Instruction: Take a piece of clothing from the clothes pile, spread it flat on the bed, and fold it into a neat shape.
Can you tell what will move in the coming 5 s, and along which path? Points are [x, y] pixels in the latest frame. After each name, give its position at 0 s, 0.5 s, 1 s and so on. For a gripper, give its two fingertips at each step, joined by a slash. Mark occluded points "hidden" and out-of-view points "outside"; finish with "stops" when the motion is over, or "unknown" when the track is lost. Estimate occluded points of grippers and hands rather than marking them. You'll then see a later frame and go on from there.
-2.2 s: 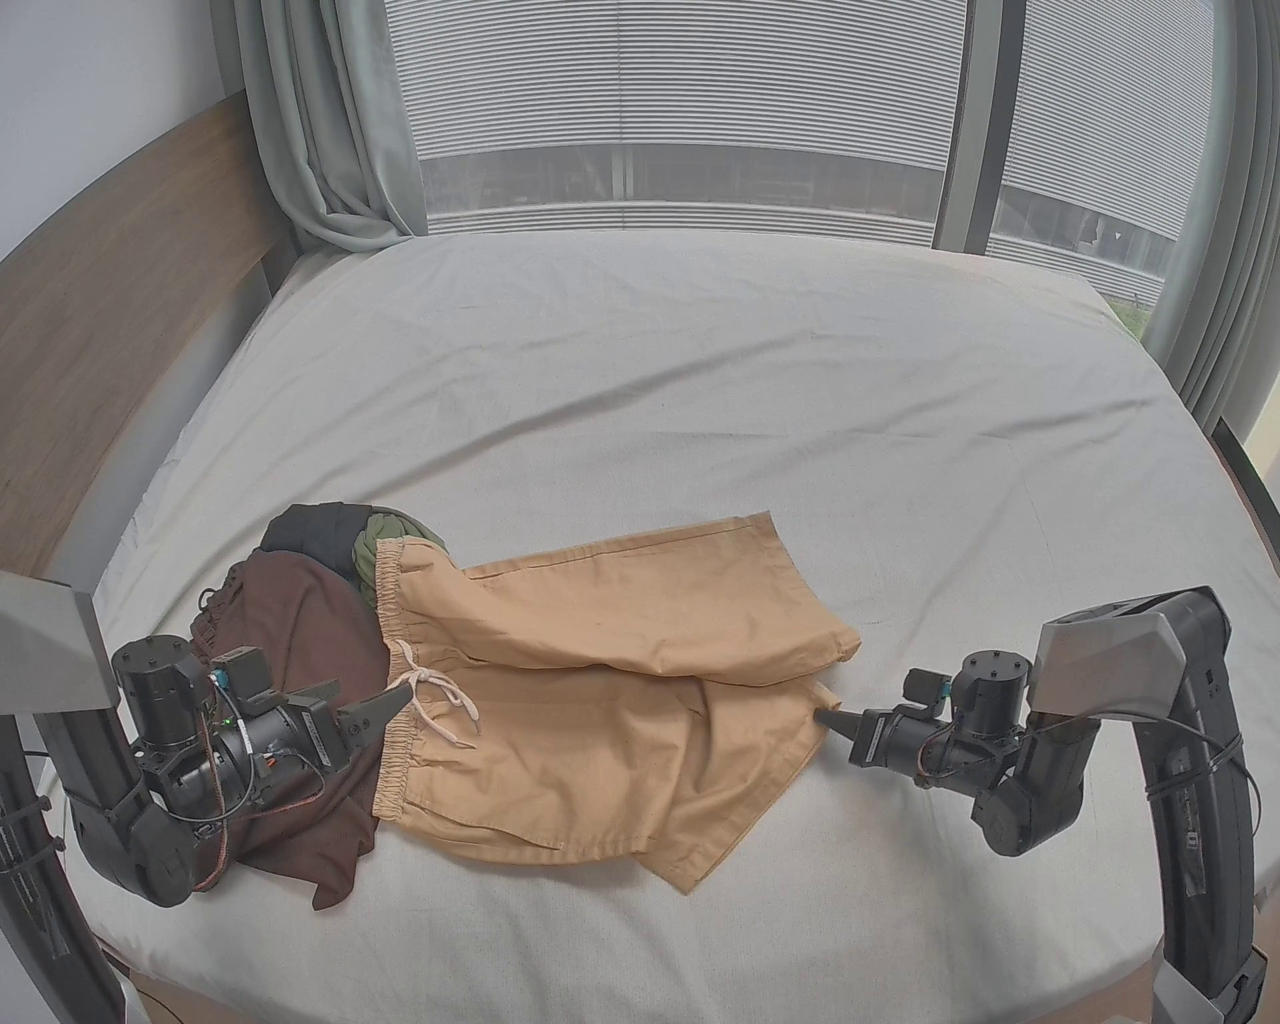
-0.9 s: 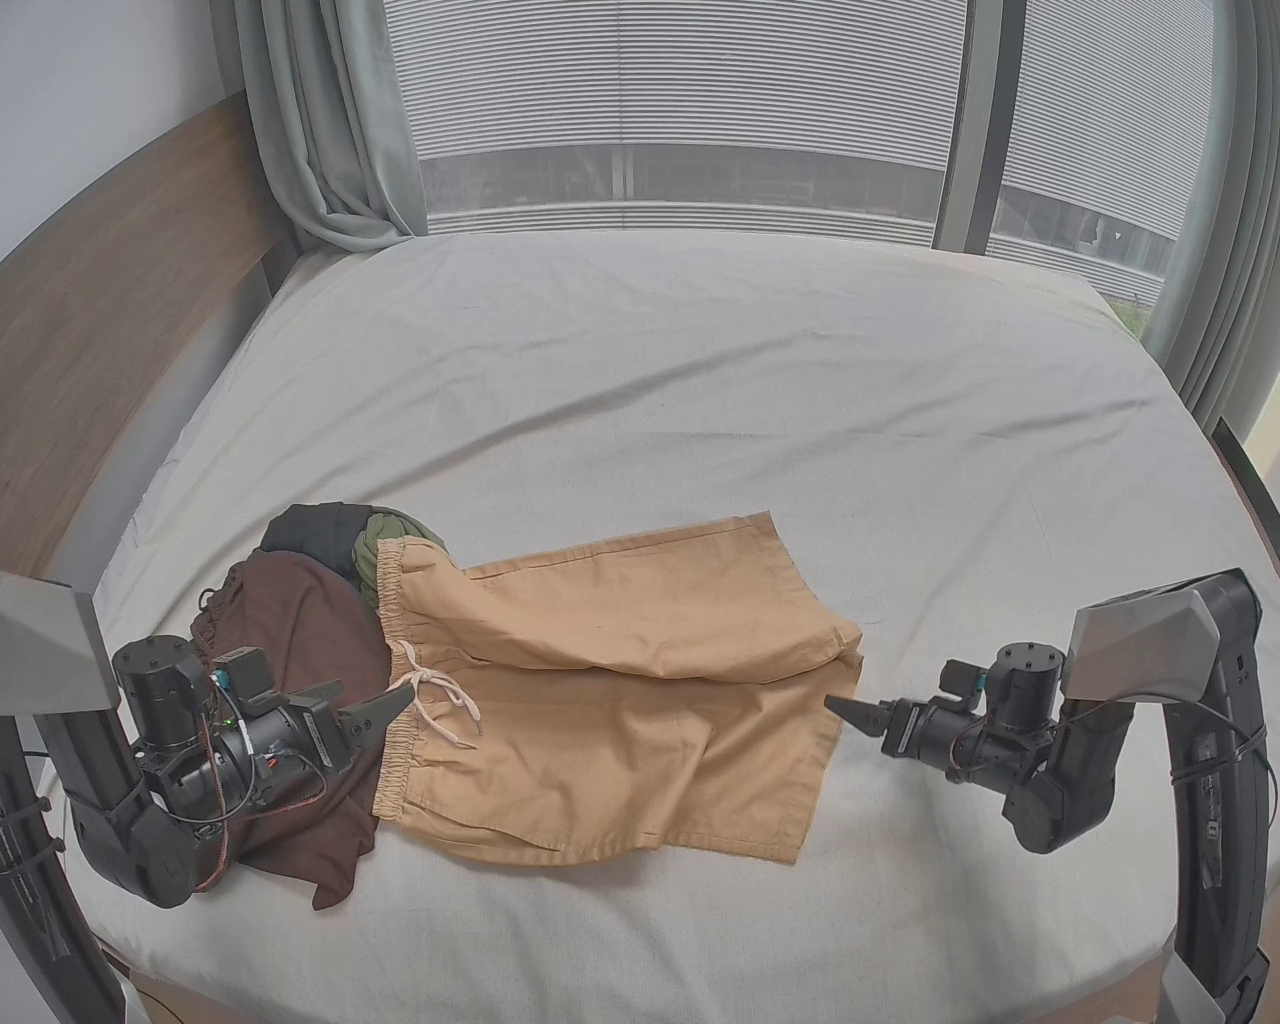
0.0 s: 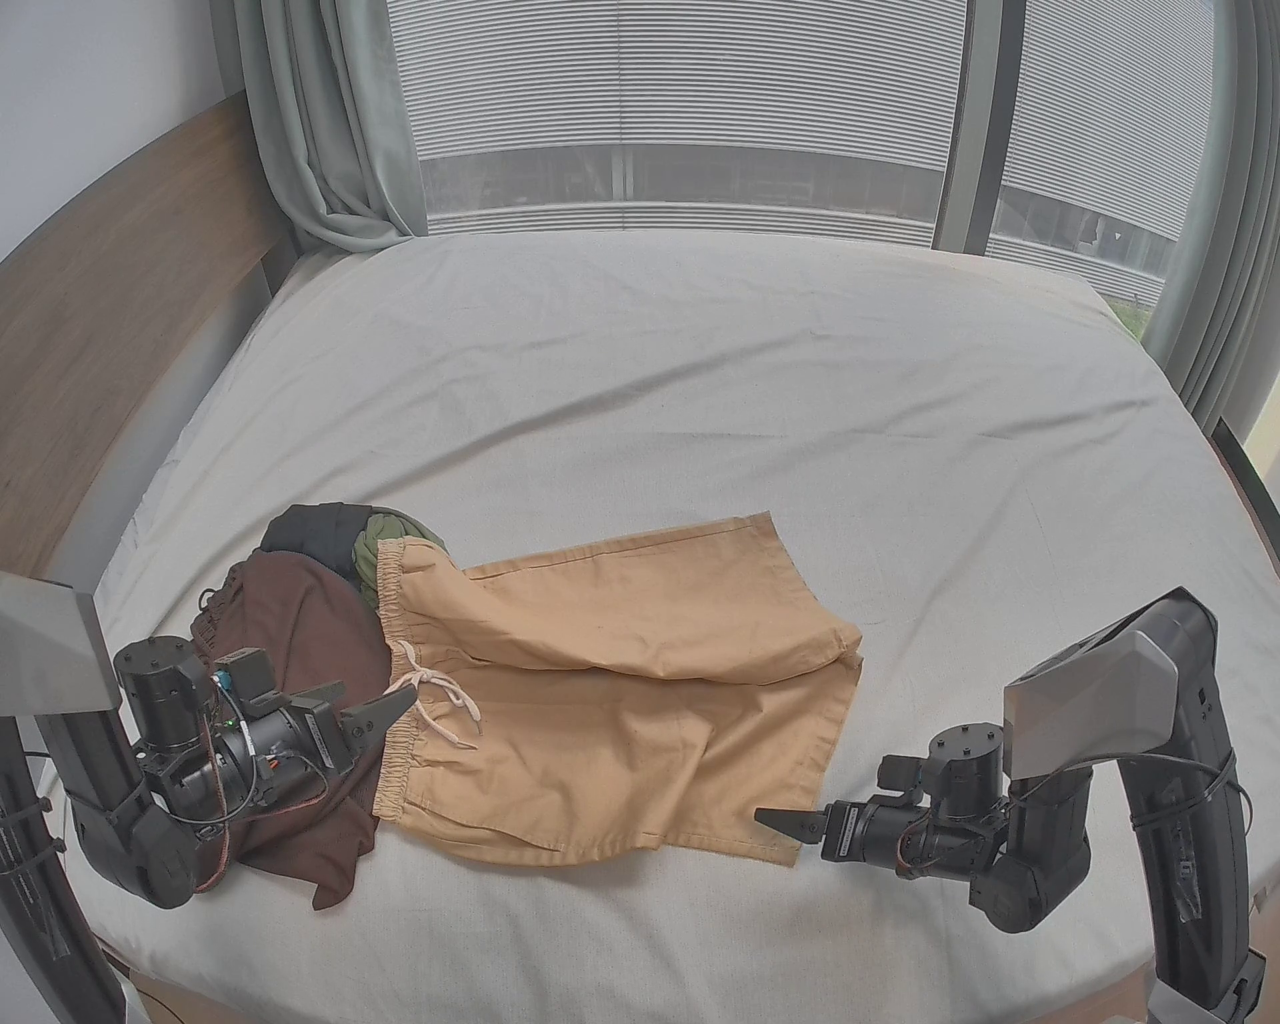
robot's left gripper: [343, 683]/[410, 689] [342, 682]/[410, 688] [340, 683]/[407, 689] [335, 696]/[399, 696] [336, 748]/[397, 741] [361, 792]/[421, 785] [381, 808]/[440, 798] [386, 798]/[443, 785] [395, 789]/[439, 778] [412, 783]/[417, 782] [413, 783]/[418, 782]
robot's right gripper: [761, 811]/[820, 815] [745, 812]/[799, 817] [797, 811]/[800, 811] [854, 801]/[857, 801] [855, 803]/[858, 803] [853, 799]/[856, 799] [853, 796]/[856, 796] [854, 794]/[857, 794] [853, 793]/[856, 793] [856, 804]/[859, 804] [854, 814]/[858, 814]

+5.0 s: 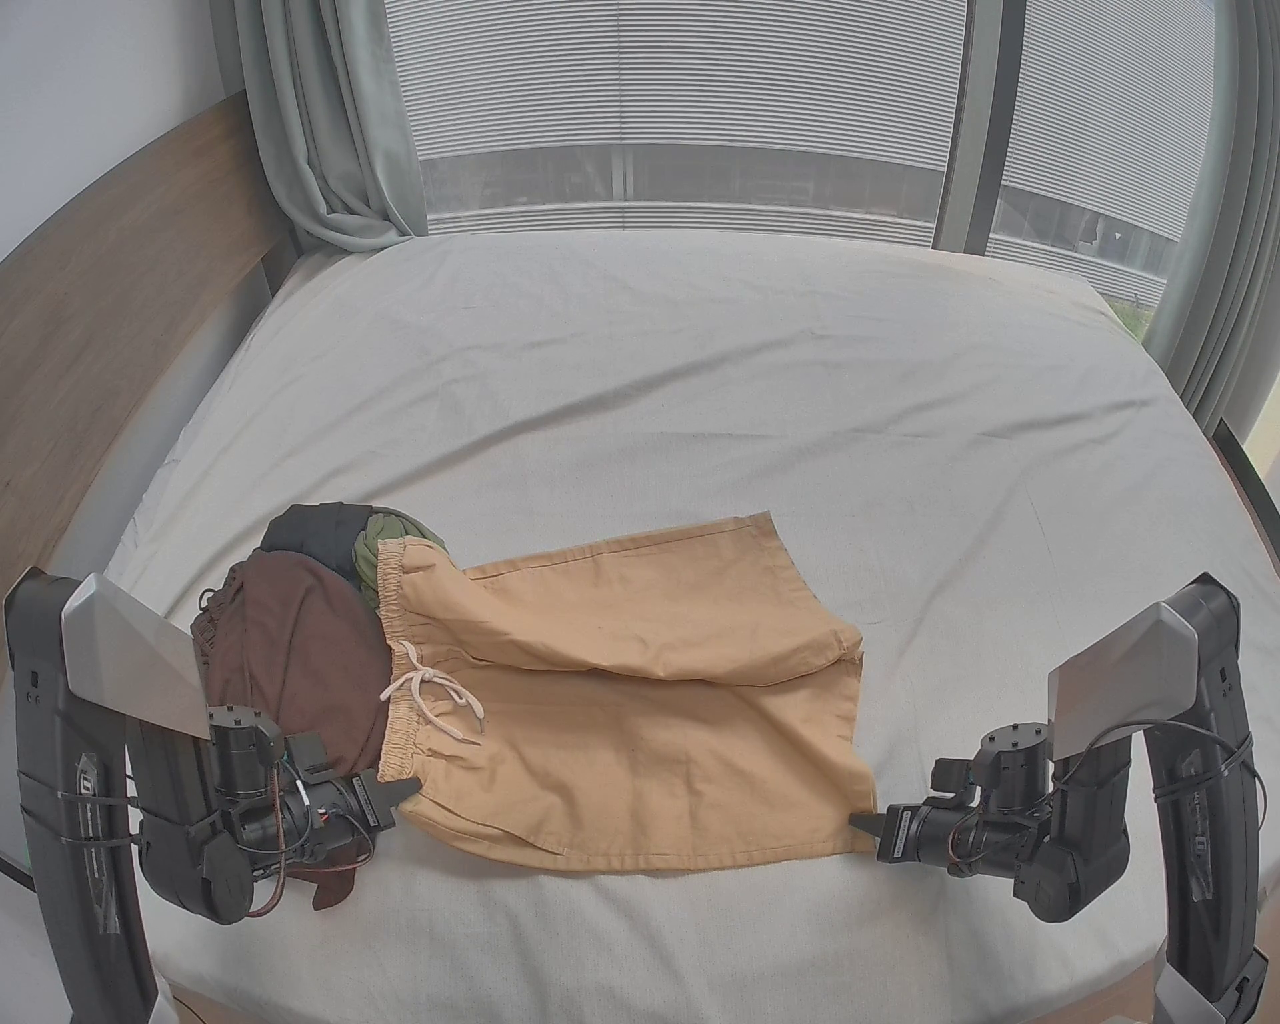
tan drawstring shorts: [622, 700] [622, 700] [622, 700] [622, 702] [625, 723] [628, 739] [630, 750] [627, 747] [620, 723] [613, 699] [617, 673]
robot's left gripper: [413, 783]/[418, 782] [413, 783]/[418, 782] [413, 782]/[418, 781] [412, 780]/[417, 779] [418, 823]/[422, 822] [404, 850]/[409, 850] [404, 882]/[409, 882] [397, 862]/[401, 863] [389, 815]/[394, 815] [386, 776]/[390, 775] [381, 738]/[385, 737]
robot's right gripper: [854, 814]/[858, 814] [822, 818]/[881, 816] [838, 833]/[873, 831] [855, 836]/[859, 836] [871, 866]/[875, 866] [882, 893]/[885, 893] [888, 909]/[892, 908] [881, 903]/[884, 902] [882, 827]/[885, 827] [884, 768]/[887, 767] [892, 700]/[895, 700]

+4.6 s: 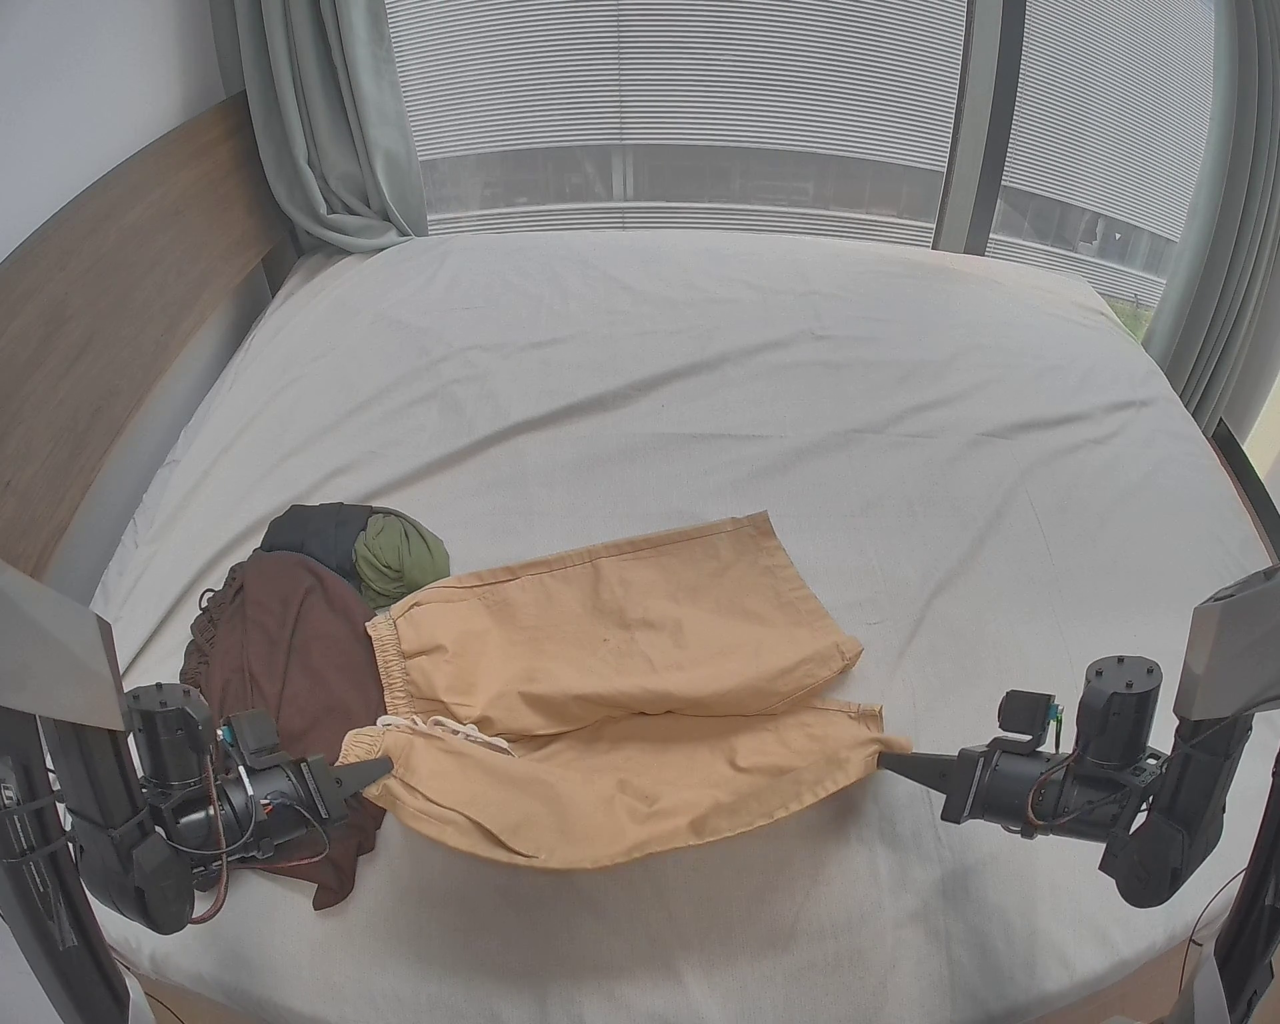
tan drawstring shorts: [612, 694] [618, 668] [626, 652] [626, 646] [630, 641] [630, 637] [630, 633] [628, 630] [620, 632] [610, 636] [607, 640]
robot's left gripper: [383, 764]/[387, 763] [382, 733]/[386, 731] [379, 705]/[383, 702] [378, 686]/[381, 683] [375, 668]/[378, 665] [374, 659]/[378, 655] [371, 649]/[374, 645] [375, 641]/[379, 637] [376, 619]/[379, 615] stops
robot's right gripper: [884, 755]/[887, 755] [892, 689]/[895, 689] [891, 640]/[894, 641] [884, 580]/[886, 582] [873, 536]/[876, 538] [874, 516]/[876, 517] [865, 493]/[868, 495] [836, 498]/[839, 499] [814, 503]/[816, 504] [797, 510]/[799, 511] [795, 519]/[797, 521]

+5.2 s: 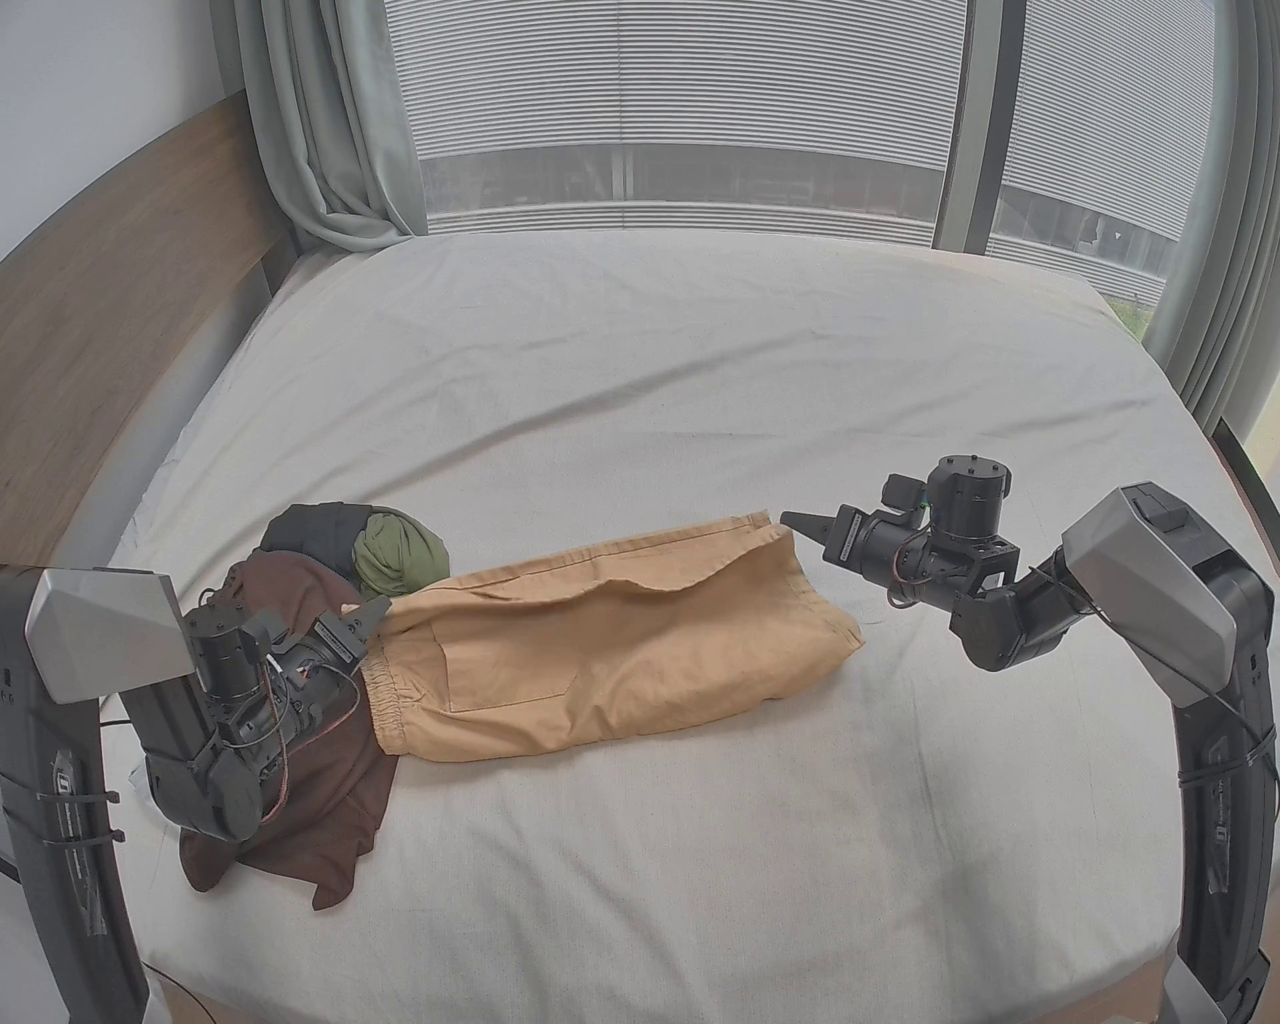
tan drawstring shorts: [606, 642] [606, 636] [605, 636] [604, 636] [604, 636] [604, 636] [605, 636] [614, 642] [646, 666] [686, 696] [710, 716]
robot's left gripper: [361, 635]/[384, 603] [344, 621]/[383, 567] [355, 623]/[401, 576] [367, 638]/[423, 601] [367, 640]/[423, 603] [367, 640]/[422, 604] [367, 648]/[423, 611] [369, 653]/[425, 618] [375, 663]/[430, 628] [381, 672]/[436, 638] [397, 676]/[455, 644]
robot's right gripper: [787, 515]/[806, 523] [781, 534]/[834, 556] [805, 607]/[862, 624] [803, 642]/[861, 657] [758, 671]/[820, 684] [705, 669]/[765, 687] [684, 656]/[742, 680] [719, 678]/[724, 680] [767, 713]/[771, 714] [821, 747]/[826, 748] [834, 759]/[838, 760]

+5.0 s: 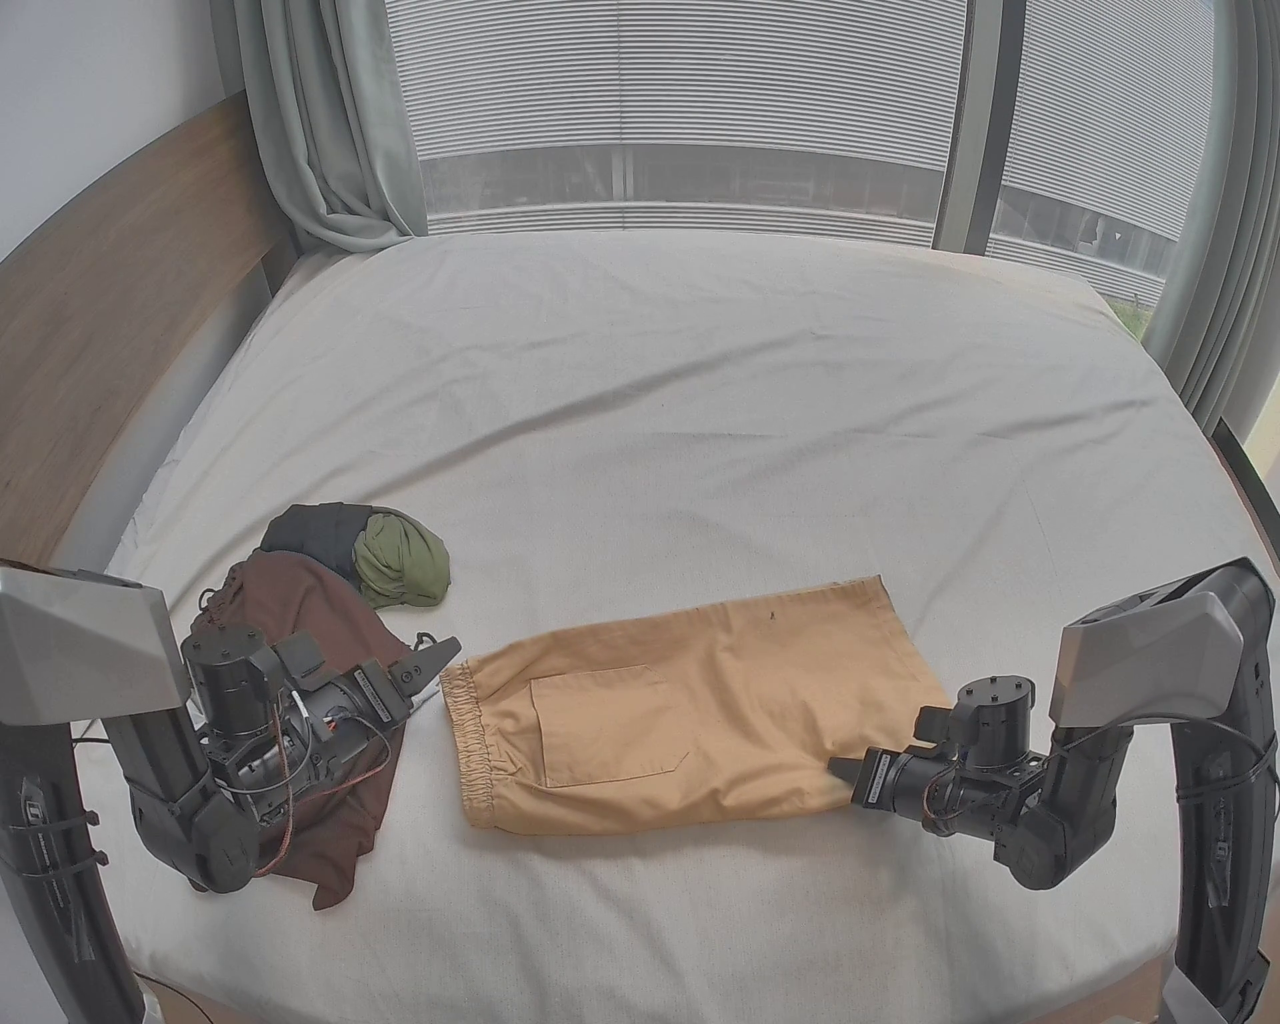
tan drawstring shorts: [710, 716] [710, 720] [710, 720] [710, 720] [710, 720] [699, 721] [678, 723] [649, 729] [627, 733] [649, 730] [682, 727]
robot's left gripper: [397, 676]/[455, 644] [408, 682]/[462, 654] [423, 728]/[478, 702] [447, 761]/[503, 737] [479, 745]/[533, 721] [500, 738]/[508, 734] [468, 722]/[475, 718] [427, 727]/[432, 722] [408, 719]/[413, 715] [456, 702]/[461, 697] [544, 665]/[549, 660]
robot's right gripper: [834, 759]/[838, 760] [806, 789]/[870, 796] [792, 874]/[857, 862] [782, 815]/[846, 804] [786, 801]/[849, 791] [796, 769]/[858, 764] [816, 729]/[875, 732] [814, 756]/[872, 760] [809, 763]/[868, 765] stops

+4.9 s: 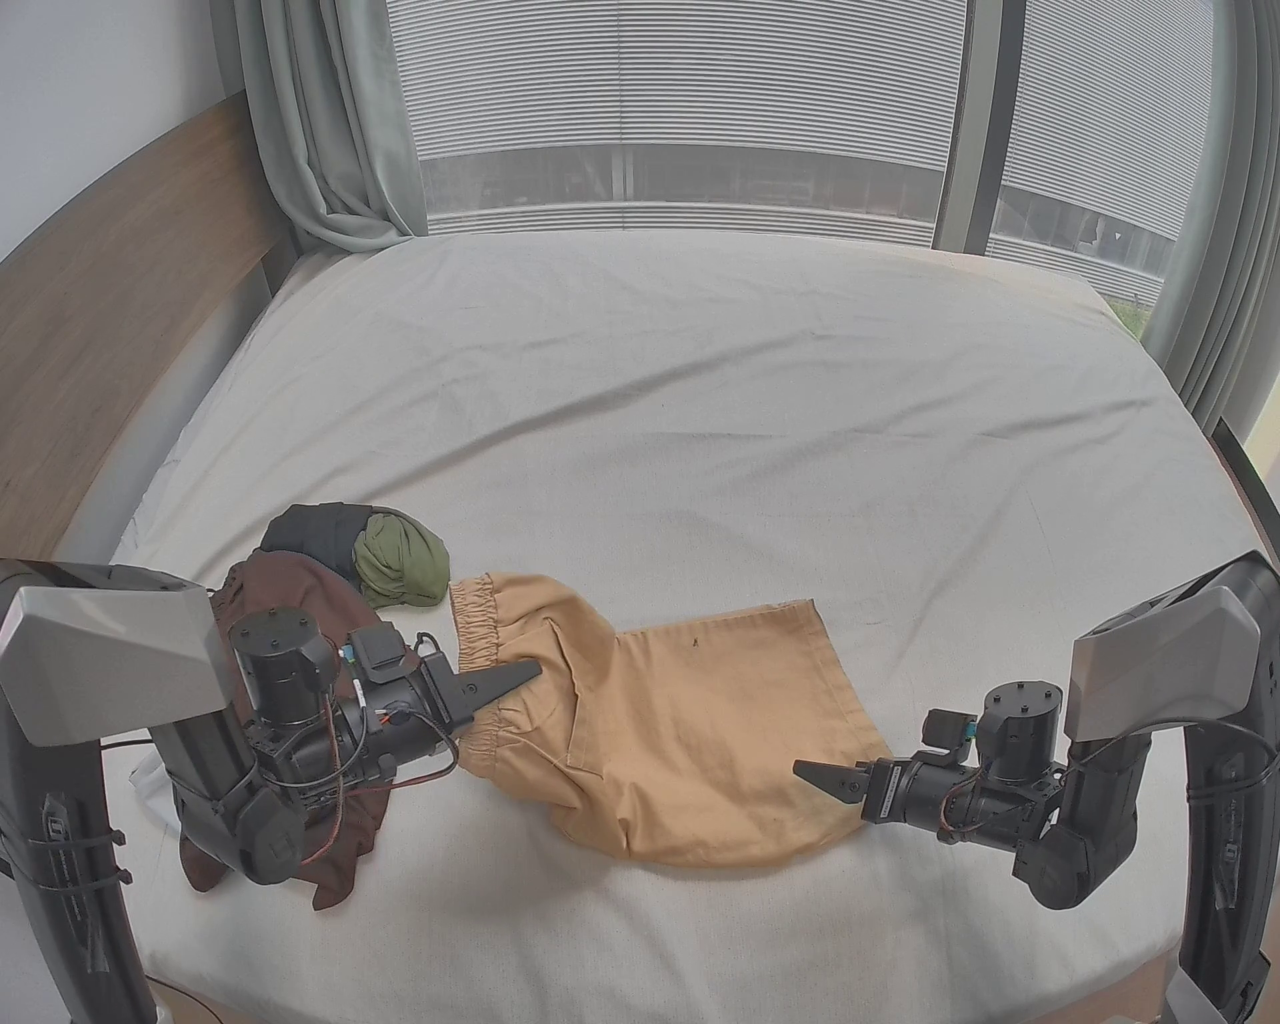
tan drawstring shorts: [676, 728] [707, 724] [734, 722] [744, 730] [752, 738] [752, 738] [751, 738] [750, 738] [747, 736] [741, 732] [735, 729]
robot's left gripper: [528, 671]/[533, 666] [618, 628]/[623, 623] [700, 639]/[706, 634] [724, 660]/[736, 650] [701, 675]/[747, 639] [631, 690]/[684, 665] [521, 676]/[569, 654] [397, 668]/[451, 677] [383, 670]/[438, 686] [367, 669]/[423, 686] [359, 679]/[414, 704]
robot's right gripper: [799, 761]/[860, 761] [815, 736]/[873, 740] [852, 686]/[907, 697] [859, 672]/[913, 685] [859, 674]/[913, 686] [864, 695]/[918, 707] [858, 725]/[913, 736] [848, 751]/[904, 760] [808, 767]/[863, 779] [819, 773]/[830, 776] [799, 747]/[811, 749]

